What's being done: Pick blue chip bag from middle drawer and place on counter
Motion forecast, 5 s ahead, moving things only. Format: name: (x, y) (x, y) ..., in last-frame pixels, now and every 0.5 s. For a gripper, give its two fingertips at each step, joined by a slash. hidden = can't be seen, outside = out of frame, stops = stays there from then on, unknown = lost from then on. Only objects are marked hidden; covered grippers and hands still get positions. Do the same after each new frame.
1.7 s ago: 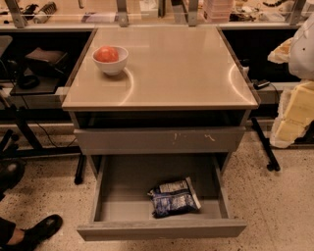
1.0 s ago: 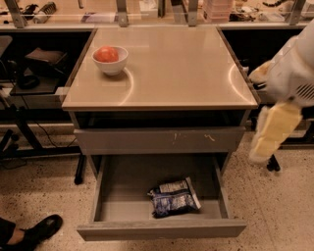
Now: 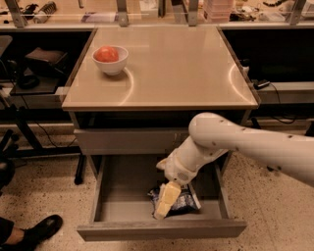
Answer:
robot gripper with yellow fingers: (158, 217)/(157, 208) (161, 217)/(159, 209) (171, 221)/(169, 214) (180, 222)/(178, 216) (181, 214)/(179, 209) (181, 205)/(180, 200) (179, 200)/(178, 196) (175, 199)/(174, 195) (170, 196)/(170, 192) (160, 191)/(160, 188) (157, 194)/(158, 191)

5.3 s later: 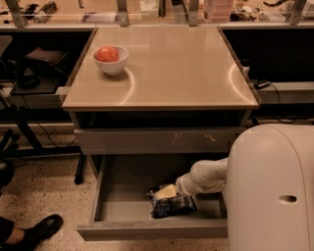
blue chip bag: (172, 199) (172, 201) (170, 201) (170, 200) (171, 197) (172, 192) (171, 187) (178, 168) (190, 146) (202, 123) (208, 116)
robot gripper with yellow fingers: (155, 198)/(156, 194) (152, 201)/(153, 196) (151, 201)/(153, 197) (154, 200)/(156, 196) (158, 196)/(161, 192) (162, 191)/(166, 186) (163, 187)/(169, 181) (172, 169)/(182, 162) (183, 147)/(195, 139) (194, 125)/(209, 116) (199, 118)/(215, 109)

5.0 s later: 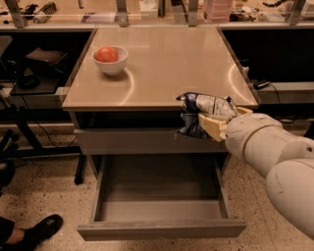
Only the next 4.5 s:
blue chip bag: (208, 116) (228, 98) (236, 76) (233, 55) (228, 48) (221, 47) (204, 51) (199, 62) (196, 65) (197, 65)
robot gripper with yellow fingers: (199, 118)/(215, 109) (220, 99)/(237, 91) (229, 78)/(245, 71) (227, 56)/(239, 51) (222, 48)/(234, 44) (215, 48)/(226, 43) (197, 50)/(205, 46) (190, 62)/(197, 56) (186, 66)/(193, 59) (187, 66)/(194, 60)

